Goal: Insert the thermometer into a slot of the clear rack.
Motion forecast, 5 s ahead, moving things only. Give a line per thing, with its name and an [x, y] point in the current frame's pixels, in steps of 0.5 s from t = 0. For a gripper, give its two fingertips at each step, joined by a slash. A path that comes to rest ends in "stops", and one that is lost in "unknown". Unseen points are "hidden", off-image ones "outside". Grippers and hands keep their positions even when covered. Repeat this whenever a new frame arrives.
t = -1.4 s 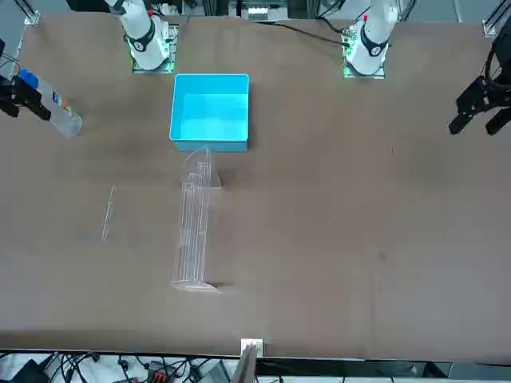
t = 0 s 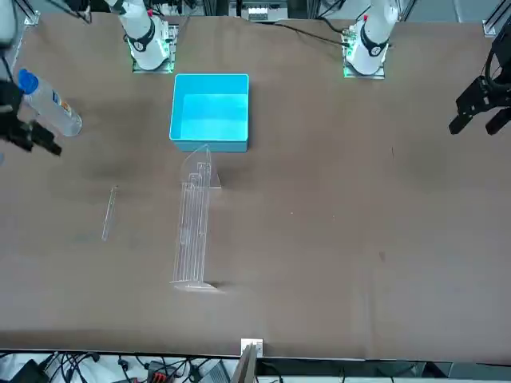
left gripper: [60, 153]/[30, 149] [76, 181]/[50, 176] [96, 202]/[73, 199] [104, 208]/[84, 205] [113, 214]/[95, 211] [116, 215]/[100, 212] [118, 215]/[104, 213] [119, 216]/[107, 214] [119, 217]/[109, 215] [119, 218]/[112, 217] [121, 217]/[115, 216]

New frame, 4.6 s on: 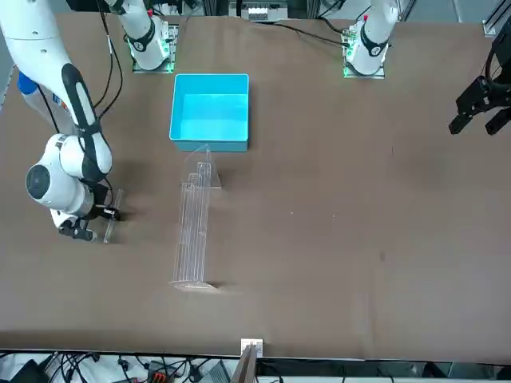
clear glass thermometer: [113, 215] [117, 215] [137, 215] [157, 222] [173, 228] [180, 227] [185, 224] stops
left gripper: [119, 219]/[113, 217] [122, 217]/[116, 216] [144, 217]/[137, 216] [162, 226]/[156, 225] [178, 230]/[172, 229] [185, 228]/[179, 228] [190, 227]/[184, 226] [186, 224]/[177, 224] [166, 216]/[150, 214] [146, 207]/[123, 205] [105, 186]/[77, 184]

